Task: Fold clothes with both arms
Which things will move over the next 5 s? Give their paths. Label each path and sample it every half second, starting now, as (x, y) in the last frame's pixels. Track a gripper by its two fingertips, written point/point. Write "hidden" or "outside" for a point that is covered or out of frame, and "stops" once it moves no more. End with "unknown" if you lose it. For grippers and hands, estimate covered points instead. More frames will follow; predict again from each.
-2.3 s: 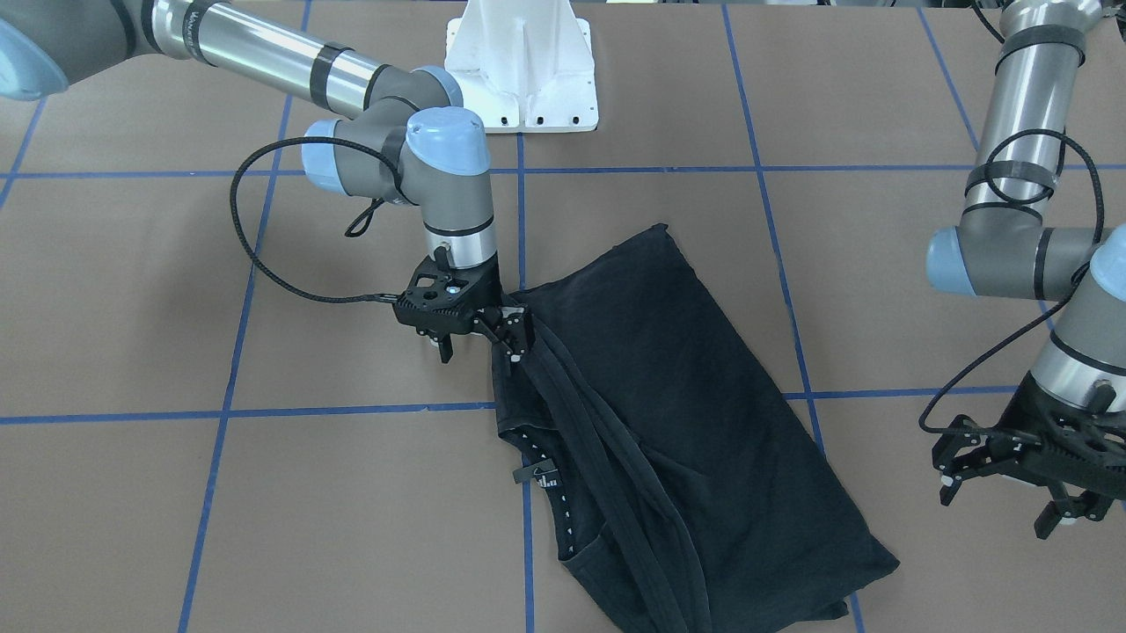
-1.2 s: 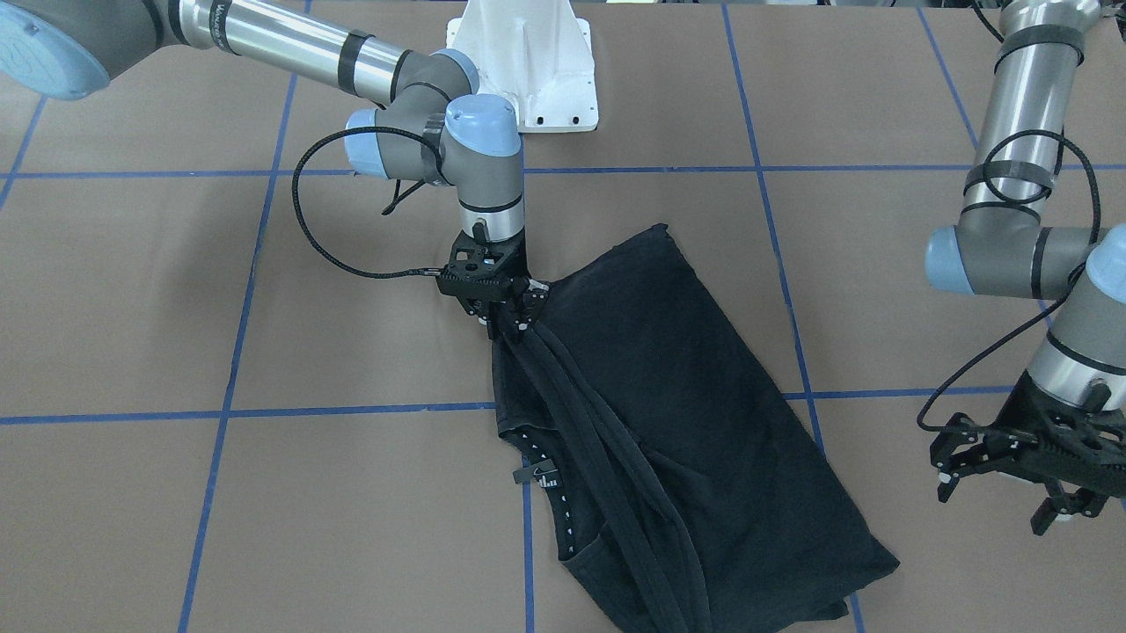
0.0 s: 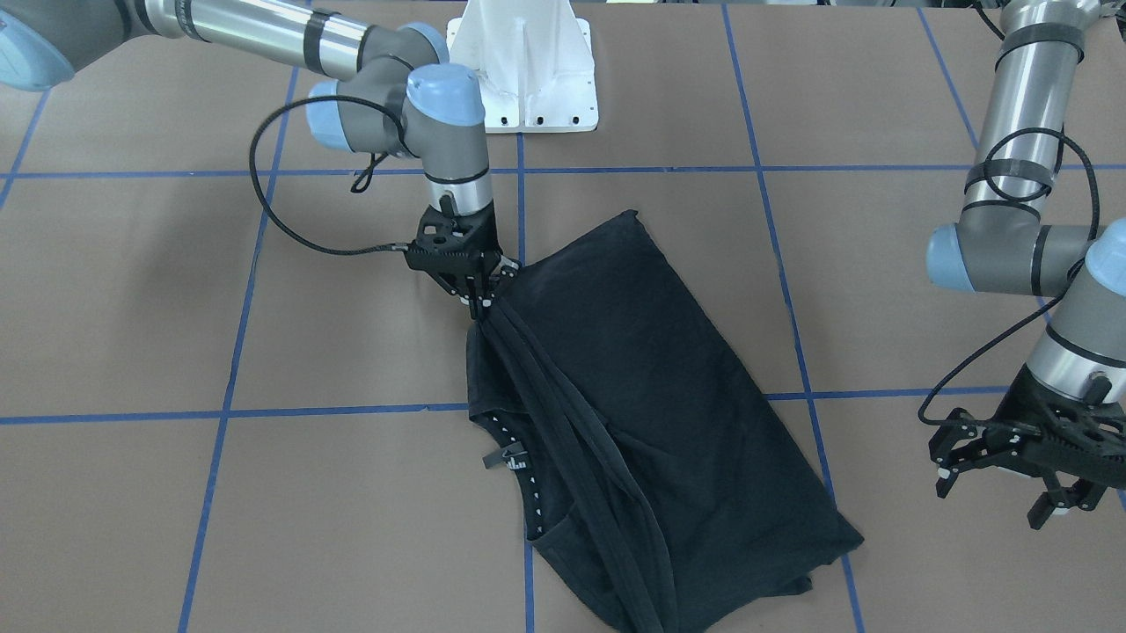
black shirt: (640, 433) (609, 395) (578, 357) (560, 333) (554, 322) stops
robot's left gripper: (1028, 524)/(942, 494) (1026, 523)/(940, 494) (1025, 523)/(940, 494) (1017, 522)/(932, 493) (1010, 521)/(926, 492) (1008, 521)/(924, 491) (1007, 519)/(923, 489) (1005, 519)/(921, 489) (1000, 518)/(917, 488) stops
robot's right gripper: (484, 319)/(481, 319) (478, 240)/(475, 240) (464, 204)/(461, 204) (450, 185)/(446, 185) (455, 173)/(445, 173) (474, 190)/(420, 190) (514, 261)/(452, 259) (531, 311)/(470, 307) (506, 314)/(447, 309) (441, 306)/(380, 305) (399, 299)/(335, 298)

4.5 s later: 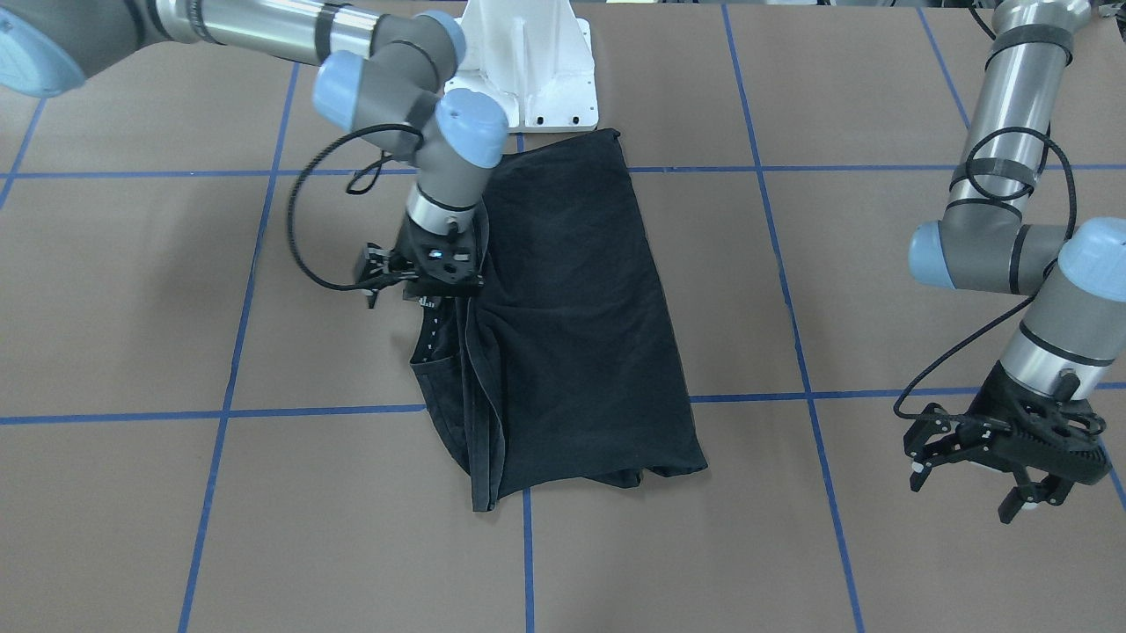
robot's left gripper: (998, 518)/(915, 488) (995, 516)/(912, 487) (895, 450)/(824, 426) (848, 391)/(781, 369) stops
robot's right gripper: (433, 305)/(373, 304) (401, 298)/(336, 298) (441, 268)/(372, 271) (481, 247)/(423, 246) (493, 243)/(445, 238) (491, 230)/(459, 227) (493, 236)/(465, 233) (476, 233)/(468, 232) (439, 229)/(439, 229) (409, 232)/(397, 231) (446, 242)/(393, 242)

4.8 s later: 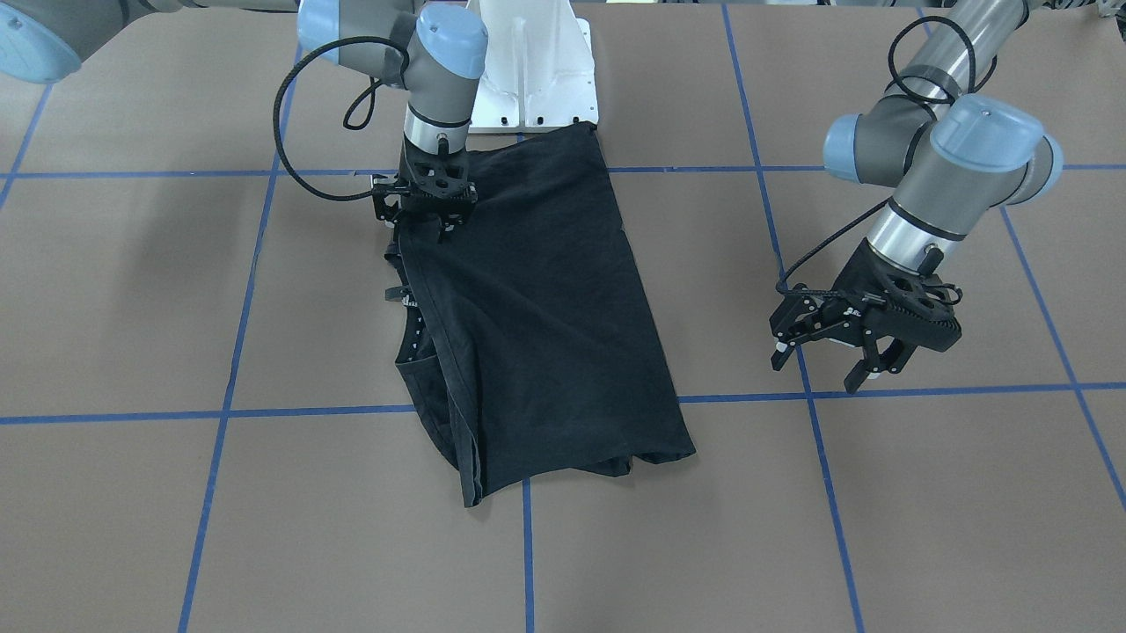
robot's left gripper: (844, 389)/(776, 367) (841, 386)/(773, 364) (841, 386)/(774, 364) (840, 386)/(773, 364) (837, 385)/(770, 362) (810, 368)/(746, 347) (743, 293)/(683, 273) (678, 201)/(624, 186) (646, 165)/(596, 156) (628, 141)/(582, 133) (616, 143)/(582, 139)
robot's right gripper: (438, 240)/(397, 238) (435, 228)/(374, 230) (442, 197)/(385, 198) (428, 190)/(371, 187) (399, 188)/(342, 180) (409, 188)/(347, 183) (408, 193)/(340, 198) (374, 202)/(306, 212) (352, 212)/(282, 222) stops

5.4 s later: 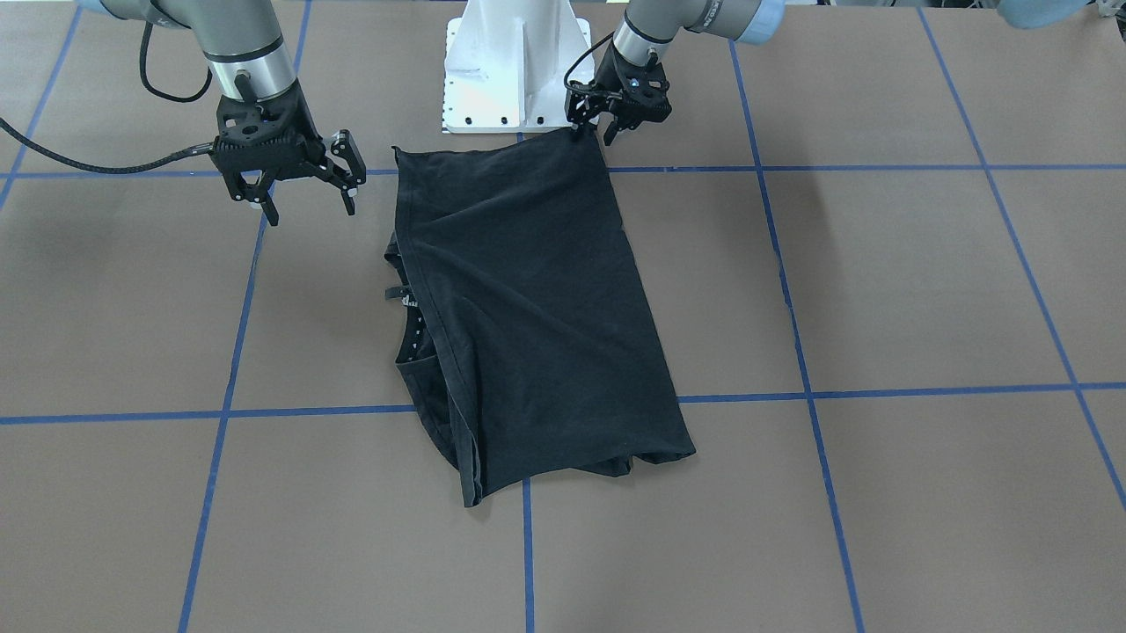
robot's left gripper: (605, 143)/(575, 139) (600, 144)/(575, 141) (591, 145)/(590, 145) (624, 145)/(623, 145) stops
robot's right gripper: (350, 213)/(281, 223) (351, 213)/(281, 223) (352, 214)/(282, 224) (359, 217)/(290, 226) (426, 225)/(364, 228) (457, 221)/(409, 220) (439, 232)/(401, 229) (434, 237)/(404, 234) (437, 235)/(416, 233) (430, 235)/(423, 234) (433, 232)/(426, 232)

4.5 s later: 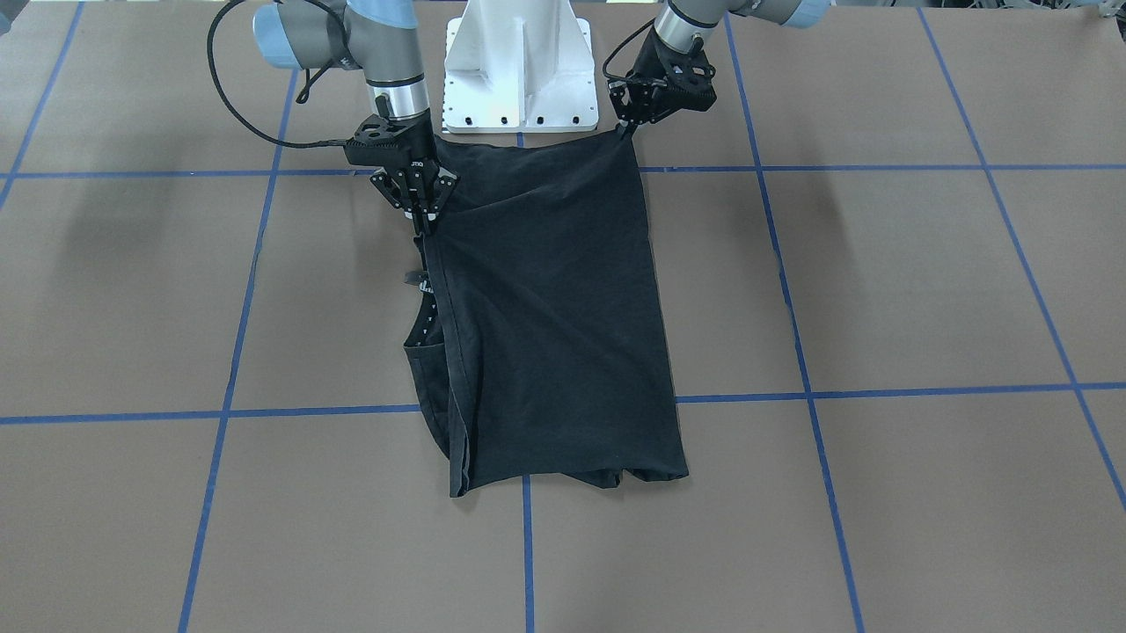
black shirt: (547, 318) (548, 319) (548, 321) (549, 322) (546, 353) (544, 385) (542, 413) (544, 428) (546, 442) stops
robot's left gripper: (624, 138)/(623, 138) (622, 138)/(621, 137) (622, 131)/(620, 131) (621, 157)/(619, 157) (647, 224)/(645, 224) (659, 329)/(657, 328) (671, 418)/(669, 418) (685, 488)/(680, 488) (700, 506)/(647, 500) (826, 472)/(750, 445) (856, 464)/(779, 434)
robot's right gripper: (431, 234)/(423, 234) (433, 232)/(426, 232) (435, 229)/(431, 229) (446, 242)/(442, 242) (441, 290)/(438, 289) (451, 359)/(447, 358) (441, 411)/(437, 410) (433, 427)/(429, 426) (468, 437)/(426, 427) (538, 403)/(465, 389) (579, 348)/(514, 343)

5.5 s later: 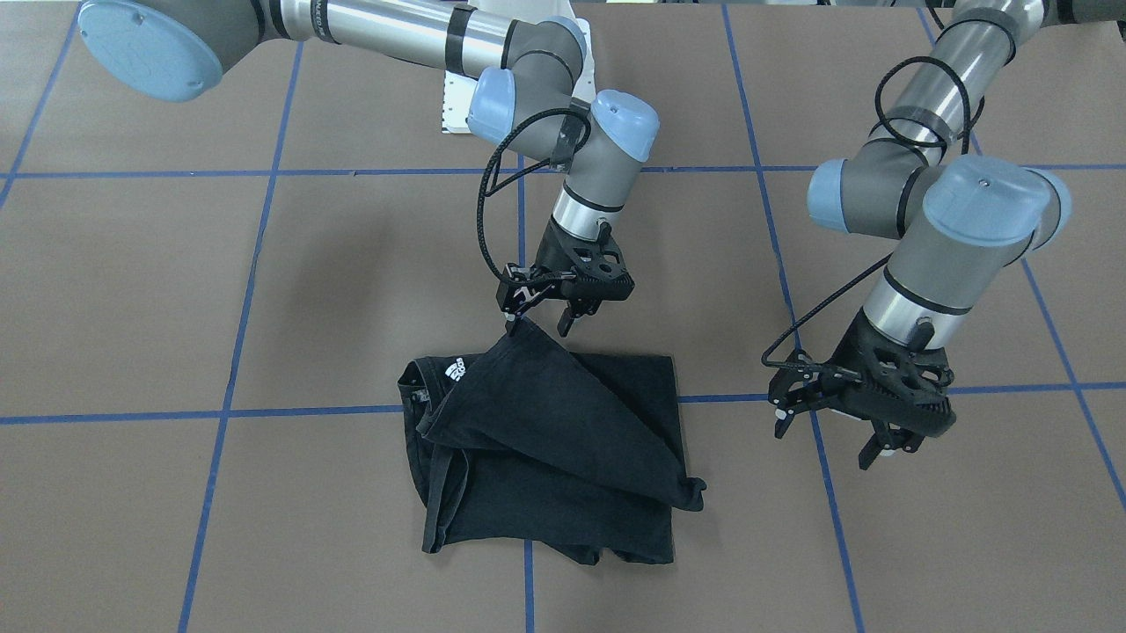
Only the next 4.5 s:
robot's right gripper: (561, 333)/(510, 332) (531, 334)/(500, 335) (511, 346)/(509, 346) (468, 428)/(466, 428) (404, 529)/(402, 529) (442, 547)/(409, 545) (544, 458)/(473, 455) (563, 390)/(507, 388) (557, 373)/(513, 373) (549, 374)/(512, 375)

